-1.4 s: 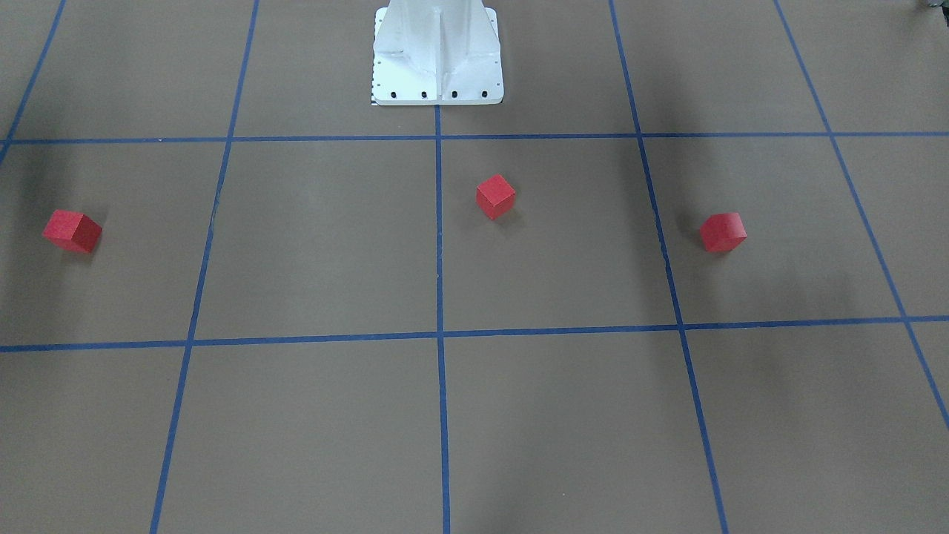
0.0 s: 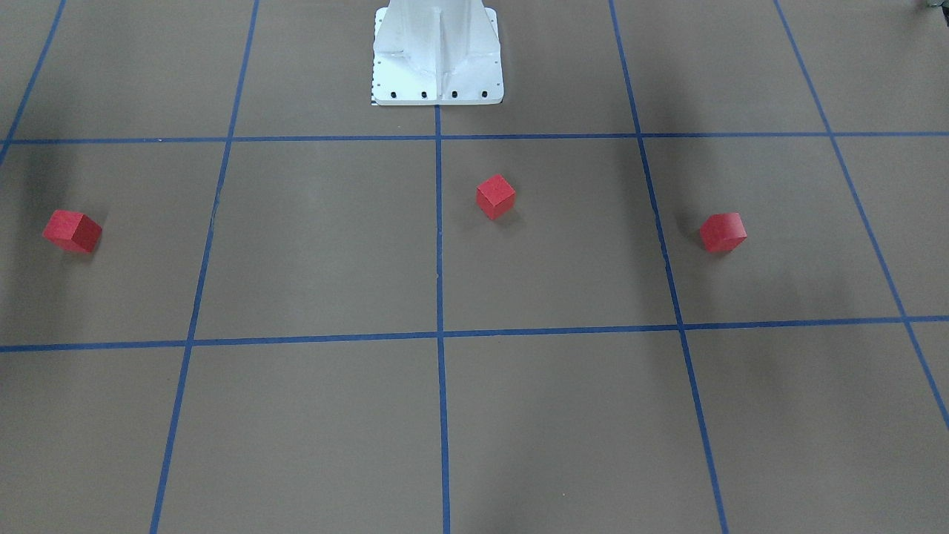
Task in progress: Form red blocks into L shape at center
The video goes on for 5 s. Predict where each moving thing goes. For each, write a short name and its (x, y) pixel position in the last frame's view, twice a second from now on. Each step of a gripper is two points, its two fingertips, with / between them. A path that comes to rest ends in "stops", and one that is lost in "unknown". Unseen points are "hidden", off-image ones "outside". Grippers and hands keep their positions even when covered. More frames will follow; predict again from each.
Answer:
red block: (73, 231) (73, 231) (73, 231) (73, 231) (73, 231) (73, 231) (93, 238) (114, 245) (177, 246) (304, 238) (416, 231)
robot's right gripper: outside outside (20, 213)/outside (64, 216)/(7, 217) (72, 223)/(19, 225) (88, 225)/(37, 225) (95, 227)/(51, 226) (99, 227)/(70, 228) (205, 253)/(176, 253) (368, 237)/(339, 234) (431, 230)/(402, 227)

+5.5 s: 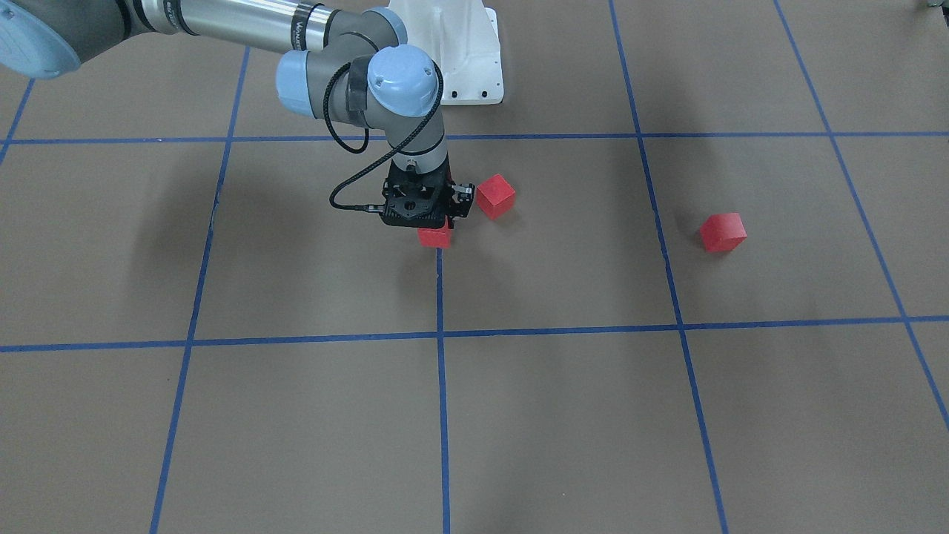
robot's left gripper: outside outside outside outside outside outside outside/(903, 169) (796, 183)/(746, 181) (624, 176)/(576, 185) (547, 166)/(505, 185) (525, 183)/(486, 206)
robot's right gripper: (450, 228)/(422, 226) (453, 223)/(425, 221) (454, 223)/(426, 221) (454, 222)/(426, 221) (456, 222)/(426, 220) (464, 216)/(414, 213) (392, 209)/(337, 205) (244, 232)/(185, 231) (175, 250)/(112, 252) stops

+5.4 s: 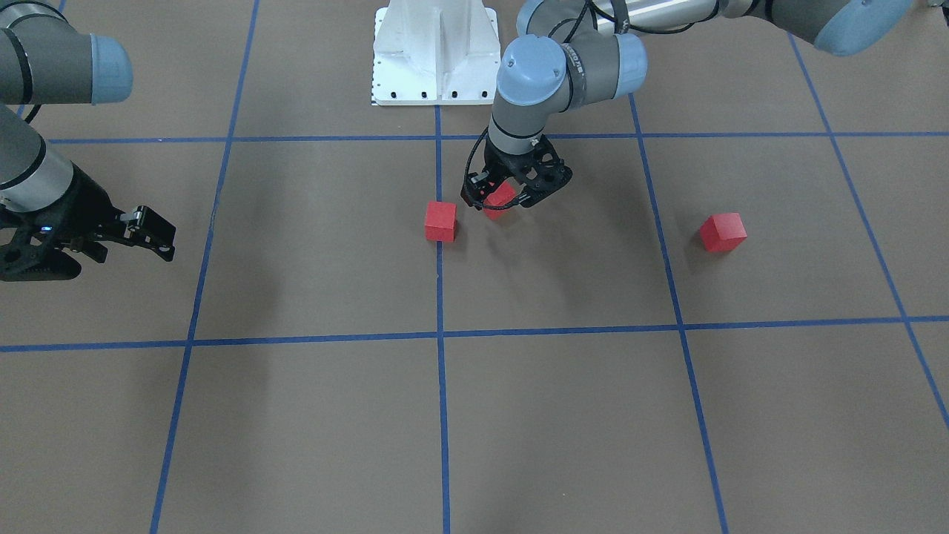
red block: (498, 199) (500, 201) (502, 204) (484, 225) (466, 247) (448, 268) (445, 265) (444, 259) (442, 253) stops
robot's left gripper: (516, 183)/(478, 206) (511, 189)/(483, 206) (513, 196)/(490, 209) (533, 222)/(503, 227) (488, 265)/(457, 267) (465, 274)/(435, 274) (454, 262)/(424, 262) (450, 256)/(421, 255) (455, 253)/(426, 252) stops

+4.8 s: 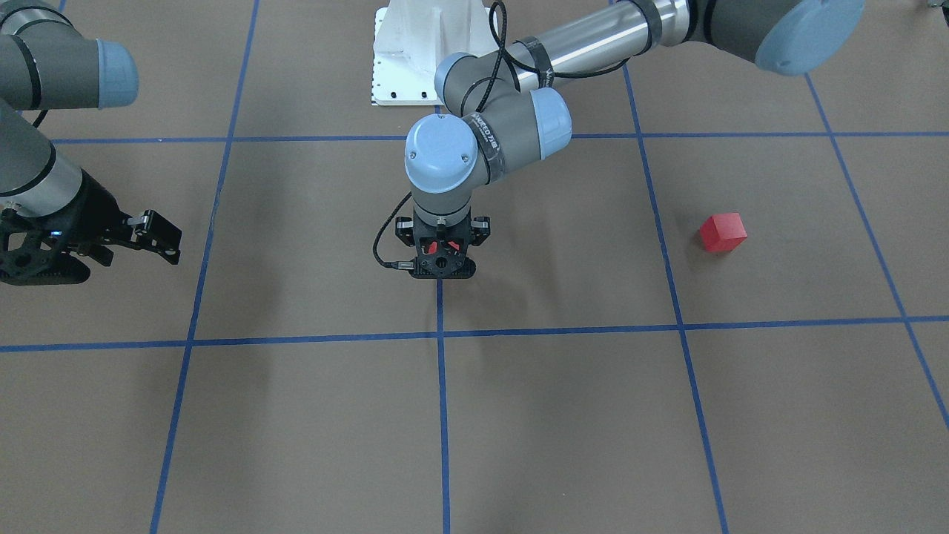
robot's left gripper: (458, 249)/(429, 249) (458, 247)/(429, 247) (461, 244)/(432, 243) (460, 241)/(431, 240) (458, 240)/(429, 239) (458, 239)/(429, 238) (457, 238)/(428, 237) (461, 230)/(410, 227) (494, 198)/(440, 194) (625, 168)/(573, 169) (716, 182)/(665, 183)

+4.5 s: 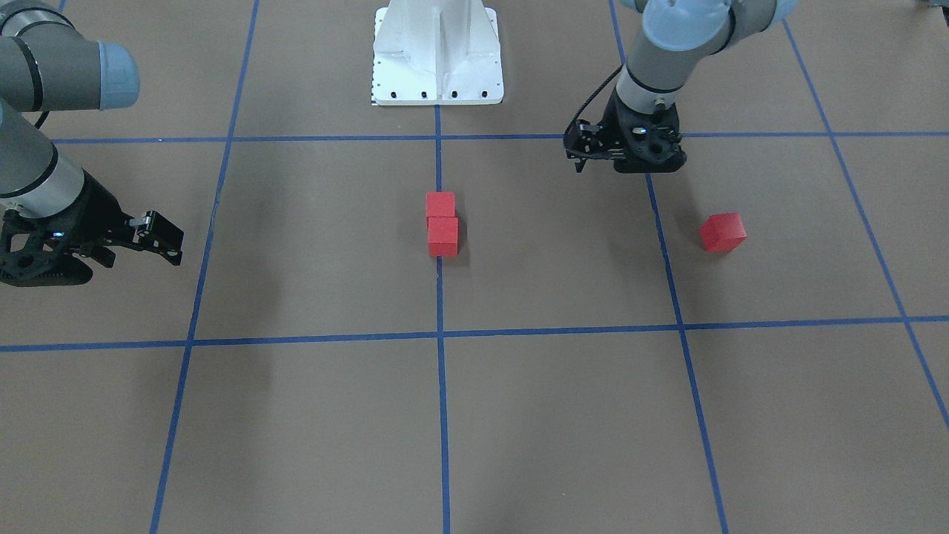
red block: (722, 231) (722, 231) (722, 231) (722, 231) (722, 231) (699, 226) (651, 216) (603, 205) (561, 213) (518, 221) (482, 229)
robot's left gripper: (627, 168)/(575, 169) (718, 182)/(667, 184) (748, 206)/(699, 209) (754, 222)/(709, 224) (751, 230)/(707, 234) (736, 238)/(705, 241) (707, 224)/(679, 228) (619, 204)/(596, 219) (538, 200)/(523, 221) (513, 207)/(507, 232) (490, 219)/(487, 245)

